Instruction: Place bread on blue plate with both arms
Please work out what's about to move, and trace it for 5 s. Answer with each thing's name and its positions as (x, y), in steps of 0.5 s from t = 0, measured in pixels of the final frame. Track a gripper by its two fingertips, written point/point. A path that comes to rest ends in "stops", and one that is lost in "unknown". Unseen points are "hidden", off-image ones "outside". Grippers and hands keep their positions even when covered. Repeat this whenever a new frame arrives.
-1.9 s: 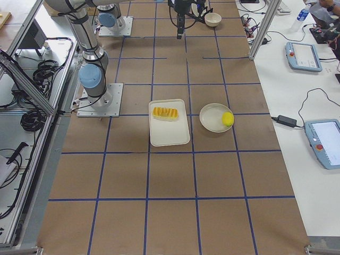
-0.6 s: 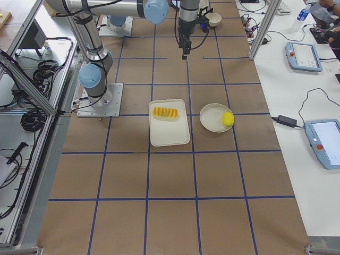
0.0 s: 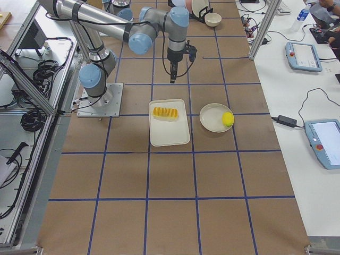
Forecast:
yellow ridged bread loaf: (165, 113) (165, 113) (165, 113) (165, 113) (165, 113) (166, 113) (166, 109) (168, 102) (169, 95) (173, 80) (180, 54)
blue plate: (179, 1) (179, 1) (179, 1) (179, 1) (179, 1) (179, 0) (180, 0) (180, 0) (180, 0) (180, 11) (180, 36)
left gripper: (172, 83)/(173, 79) (163, 100)/(164, 96) (162, 108)/(163, 103) (163, 115)/(163, 110) (163, 117)/(164, 112) (164, 116)/(164, 112) (165, 113)/(166, 109) (167, 105)/(167, 101) (168, 98)/(169, 94) (173, 82)/(173, 78) (180, 56)/(181, 52)

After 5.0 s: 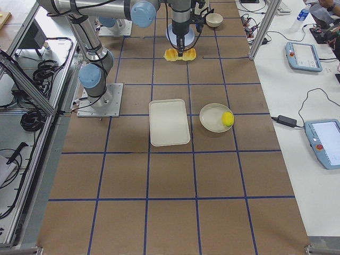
yellow ridged bread loaf: (180, 55) (181, 48) (183, 41) (184, 42) (186, 43) (187, 46) (189, 49) (189, 52) (188, 54) (189, 56) (189, 58)
blue plate: (180, 35) (183, 46) (186, 56) stops
left gripper: (180, 56)/(181, 53) (182, 49)/(182, 46) (183, 43)/(183, 40) (185, 44)/(185, 41) (186, 45)/(186, 42) (188, 47)/(187, 44) (189, 50)/(189, 48) (190, 53)/(189, 50) (190, 55)/(189, 51) (192, 53)/(191, 49) (194, 50)/(193, 47)

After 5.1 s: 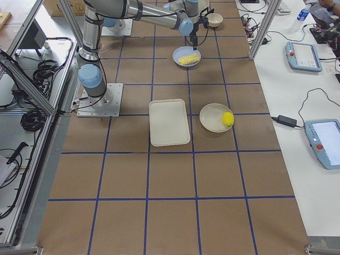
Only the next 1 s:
left gripper: (195, 50)/(193, 46) (189, 46)/(188, 43) (183, 43)/(184, 39)

